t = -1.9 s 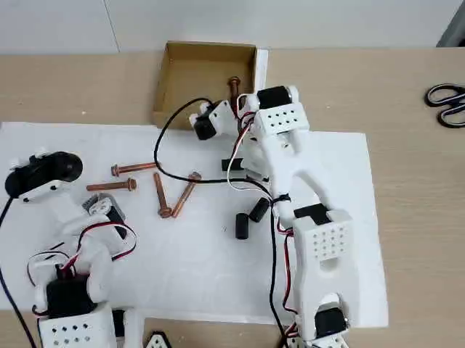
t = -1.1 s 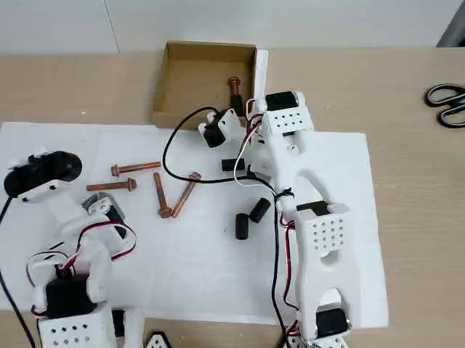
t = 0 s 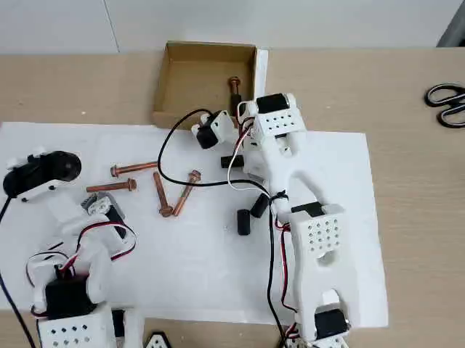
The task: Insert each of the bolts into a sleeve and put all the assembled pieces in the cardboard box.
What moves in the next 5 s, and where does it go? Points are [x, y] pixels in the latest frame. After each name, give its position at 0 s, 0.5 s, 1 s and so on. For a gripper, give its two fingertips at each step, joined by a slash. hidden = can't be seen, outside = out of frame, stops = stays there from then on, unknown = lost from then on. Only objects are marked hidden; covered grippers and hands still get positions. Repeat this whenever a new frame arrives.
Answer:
left gripper: [89, 195]/[97, 192] [89, 195]/[97, 192] [91, 195]/[99, 192] [91, 195]/[99, 192] [90, 195]/[98, 192] [85, 188]/[97, 185] [98, 157]/[111, 155] [135, 165]/[160, 161] [162, 164]/[186, 158] [175, 170]/[195, 168] [182, 175]/[204, 178]
right gripper: [258, 172]/[270, 159] [255, 168]/[265, 158] [253, 167]/[262, 159] [254, 168]/[263, 159] [264, 149]/[273, 142] [285, 166]/[295, 161] [318, 194]/[330, 192] [347, 226]/[359, 228] stops

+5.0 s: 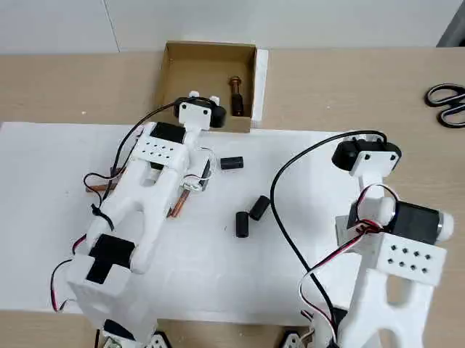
copper bolt: [186, 194] [186, 194] [185, 194] [182, 173] [166, 157] [154, 166] [150, 183] [157, 193] [180, 203] [195, 208] [197, 209]
left gripper: [182, 175]/[204, 178] [181, 179]/[201, 183] [185, 181]/[198, 184] [183, 159]/[193, 162] [165, 142]/[176, 144] [150, 153]/[163, 153] [141, 173]/[156, 169] [142, 183]/[159, 178] [165, 194]/[181, 188] [180, 200]/[197, 195] [183, 200]/[199, 195]
right gripper: [349, 229]/[361, 231] [349, 229]/[361, 231] [349, 229]/[361, 231] [341, 228]/[353, 228] [337, 223]/[349, 221] [316, 220]/[328, 216] [281, 220]/[293, 214] [243, 228]/[254, 220] [221, 241]/[231, 231] [216, 243]/[227, 233] [214, 241]/[225, 231]

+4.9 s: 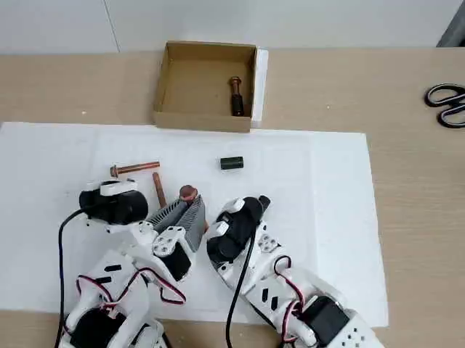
copper bolt: [197, 210] [197, 209] [197, 208] [195, 208] [189, 204] [193, 208] [201, 219] [205, 224] [206, 225] [208, 229] [212, 234]
left gripper: [183, 200]/[199, 196] [182, 197]/[198, 193] [181, 196]/[198, 191] [179, 194]/[196, 189] [173, 189]/[190, 185] [178, 196]/[195, 191] [188, 210]/[205, 208] [193, 216]/[210, 215] [194, 217]/[212, 217] [189, 211]/[216, 217] [182, 202]/[205, 208]
right gripper: [215, 241]/[226, 232] [211, 239]/[223, 229] [207, 236]/[220, 226] [202, 236]/[216, 225] [197, 237]/[213, 225] [201, 235]/[216, 224] stops

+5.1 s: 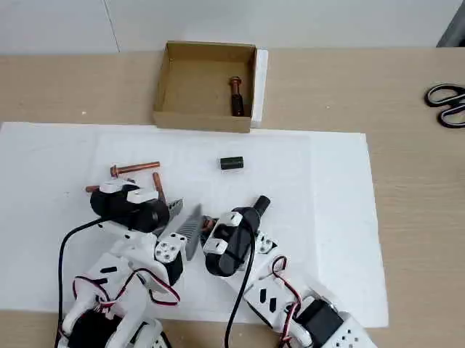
copper bolt: [213, 234] [243, 215] [272, 198] [283, 164] [268, 130] [248, 98] [237, 69] [235, 52] hidden hidden hidden
black sleeve: [213, 236] hidden [279, 199] [284, 169] hidden hidden hidden hidden hidden hidden hidden
cardboard box: [206, 86] [206, 86] [206, 86] [206, 86] [204, 83] [202, 78] [201, 74] stops
copper bolt with black sleeve: [236, 96] [236, 96] [236, 96] [236, 96] hidden hidden hidden hidden hidden hidden [239, 82]
left gripper: [181, 200]/[201, 205] [131, 195]/[142, 196] [102, 202]/[110, 201] [100, 208]/[108, 207] [100, 210]/[108, 209] stops
right gripper: [202, 236]/[217, 223] [233, 221]/[248, 210] [262, 201]/[279, 195] [272, 171]/[291, 165] [259, 137]/[276, 131] [241, 103]/[257, 98] [231, 74]/[246, 69] [228, 57]/[243, 52] [222, 53]/[243, 47] [223, 65]/[249, 57] [235, 84]/[260, 77]

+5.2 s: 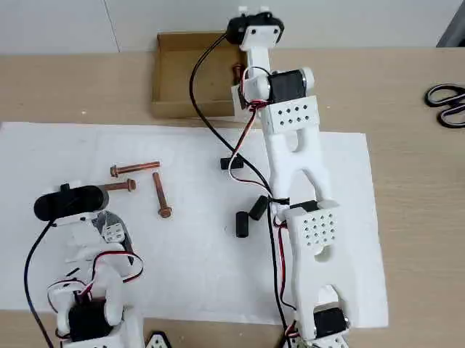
right gripper: [241, 92]/[266, 86] [243, 121]/[267, 112] [240, 140]/[259, 126] [237, 158]/[252, 140] [234, 173]/[245, 151] [233, 172]/[241, 153] [232, 170]/[237, 155] [235, 167]/[238, 155] [252, 155]/[259, 144] [271, 147]/[280, 139] [295, 163]/[306, 158]

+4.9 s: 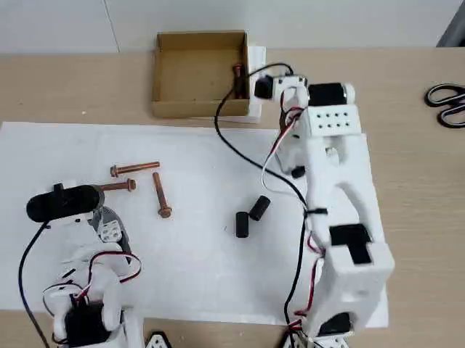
left gripper: [95, 207]/[103, 206] [92, 194]/[102, 191] [96, 178]/[115, 173] [99, 169]/[119, 169] [103, 168]/[111, 188] [97, 171]/[104, 193] [96, 173]/[103, 195] [103, 175]/[109, 197] [110, 177]/[114, 194] [112, 181]/[114, 191] [105, 177]/[108, 187]
right gripper: [289, 157]/[299, 152] [320, 186]/[331, 183] [337, 211]/[349, 211] [348, 225]/[359, 227] stops

